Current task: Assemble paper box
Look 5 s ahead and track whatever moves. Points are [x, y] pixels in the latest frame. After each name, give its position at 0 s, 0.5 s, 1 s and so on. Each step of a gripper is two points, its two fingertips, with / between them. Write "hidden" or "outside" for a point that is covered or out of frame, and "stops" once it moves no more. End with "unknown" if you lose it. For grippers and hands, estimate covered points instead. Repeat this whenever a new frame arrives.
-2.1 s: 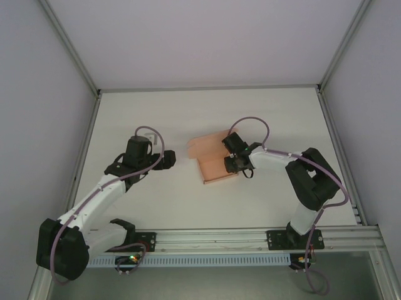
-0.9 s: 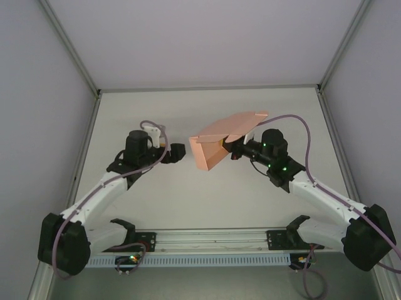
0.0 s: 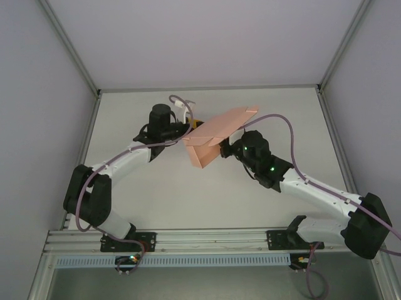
salmon paper box: [217, 134] [214, 128] [216, 133] [217, 131] [220, 148] [219, 152] [218, 153] [218, 153] [218, 154] stops
robot's left gripper: [204, 121]/[216, 125] [201, 124]/[217, 128] [198, 131]/[215, 137] [194, 128]/[212, 135] [139, 158]/[162, 155] [143, 158]/[164, 155] [153, 153]/[174, 153] [179, 130]/[195, 139] [193, 137]/[198, 144] [197, 143]/[197, 143] [197, 141]/[197, 141]
robot's right gripper: [217, 130]/[218, 130] [220, 130]/[220, 130] [218, 132]/[218, 132] [218, 132]/[218, 132] [239, 156]/[240, 156] [232, 164]/[237, 164] [223, 155]/[244, 151] [226, 142]/[238, 124] [231, 146]/[235, 133] [234, 145]/[236, 138] [237, 145]/[238, 143]

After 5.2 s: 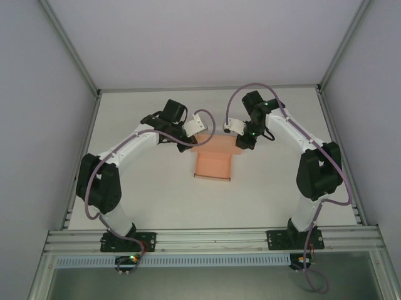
salmon paper box: [214, 156] [216, 143] [215, 137] [213, 140] [212, 157] [208, 158] [203, 159] [200, 160] [201, 161] [201, 161] [198, 159]
robot's left gripper: [197, 140]/[197, 140] [200, 129]/[200, 129] [201, 122]/[201, 122] [201, 132]/[201, 132] [196, 149]/[205, 150] [176, 147]/[198, 147] [172, 156]/[188, 149] [176, 155]/[187, 149] [183, 153]/[189, 150] [185, 154]/[189, 152] [181, 153]/[183, 152]
robot's right gripper: [237, 144]/[237, 144] [236, 132]/[236, 132] [230, 128]/[230, 128] [227, 138]/[227, 138] [227, 150]/[227, 150] [221, 157]/[221, 157] [217, 159]/[217, 159] [218, 163]/[218, 163] [216, 173]/[226, 166] [224, 169]/[243, 159] [212, 158]/[230, 157]

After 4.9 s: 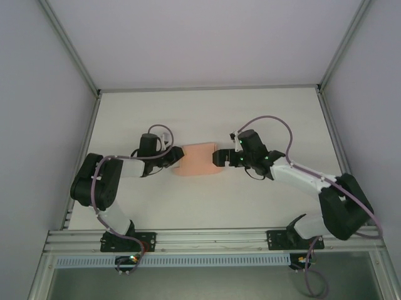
salmon paper box: [198, 159] [197, 159] [200, 154] [217, 148] [228, 145] [225, 147] [222, 148] [212, 156] [210, 169] stops
robot's left gripper: [182, 153]/[185, 152] [181, 153]/[183, 152] [181, 155]/[187, 152] [194, 137]/[213, 152] [208, 143]/[213, 167] [212, 140]/[215, 155] [208, 143]/[210, 153] [196, 157]/[198, 166] [198, 167]/[199, 175] stops
robot's right gripper: [214, 157]/[232, 155] [202, 159]/[216, 162] [205, 158]/[210, 160] [227, 146]/[231, 150] [236, 147]/[238, 155] [236, 148]/[238, 156] [240, 135]/[247, 152] [242, 140]/[255, 133] [226, 160]/[236, 146] [227, 159]/[233, 151] [228, 157]/[228, 157]

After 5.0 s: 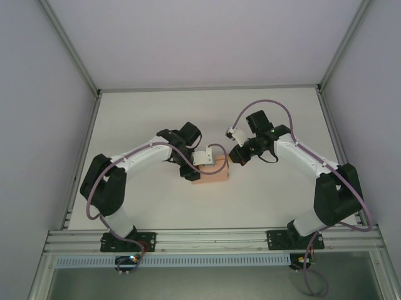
robot's left gripper: [198, 167]/[199, 175] [200, 166]/[202, 174] [201, 164]/[202, 173] [200, 164]/[202, 173] [201, 159]/[206, 175] [192, 146]/[204, 166] [181, 154]/[190, 162] [185, 158]/[192, 164] [190, 159]/[190, 159] [191, 160]/[191, 160] [194, 162]/[194, 162]

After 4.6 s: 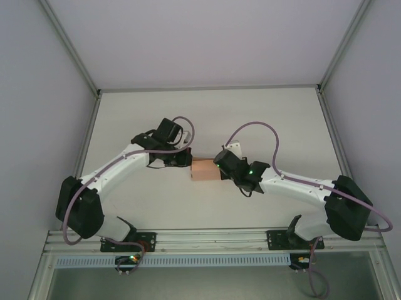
salmon paper box: [209, 169] [212, 169] [213, 169] [217, 168] [218, 168] [218, 169] [218, 169] [218, 168] [219, 167] [223, 166] [224, 166]
robot's left gripper: [191, 160]/[192, 160] [195, 167]/[195, 167] [196, 166]/[196, 166] [200, 164]/[200, 165] [200, 164]/[200, 164] [193, 164]/[207, 170] [186, 156]/[204, 157] [200, 162]/[203, 162] [203, 161]/[203, 161] [207, 155]/[208, 156] [194, 151]/[211, 158]
robot's right gripper: [228, 163]/[228, 163] [230, 163]/[230, 163] [228, 168]/[240, 165] [227, 156]/[246, 152] [231, 160]/[243, 161] [231, 162]/[238, 163] [231, 162]/[238, 163] [232, 163]/[237, 164] [235, 163]/[237, 164] [239, 164]/[241, 165] [235, 163]/[243, 164]

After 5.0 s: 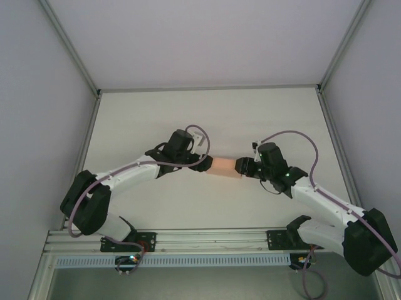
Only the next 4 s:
salmon paper box: [224, 166] [222, 166] [222, 164] [222, 160] [217, 159] [212, 159] stops
robot's left gripper: [194, 151]/[211, 158] [178, 140]/[198, 145] [143, 159]/[164, 155] [140, 159]/[161, 155] [136, 158]/[157, 153] [135, 159]/[157, 154] [130, 153]/[152, 147] [111, 150]/[133, 144] [110, 149]/[132, 145]
robot's right gripper: [235, 163]/[243, 165] [226, 151]/[244, 147] [219, 170]/[224, 149] [220, 167]/[220, 156] [213, 156]/[213, 147] [212, 170]/[209, 150] [221, 157]/[232, 135] [259, 144]/[280, 138] [265, 138]/[286, 137]

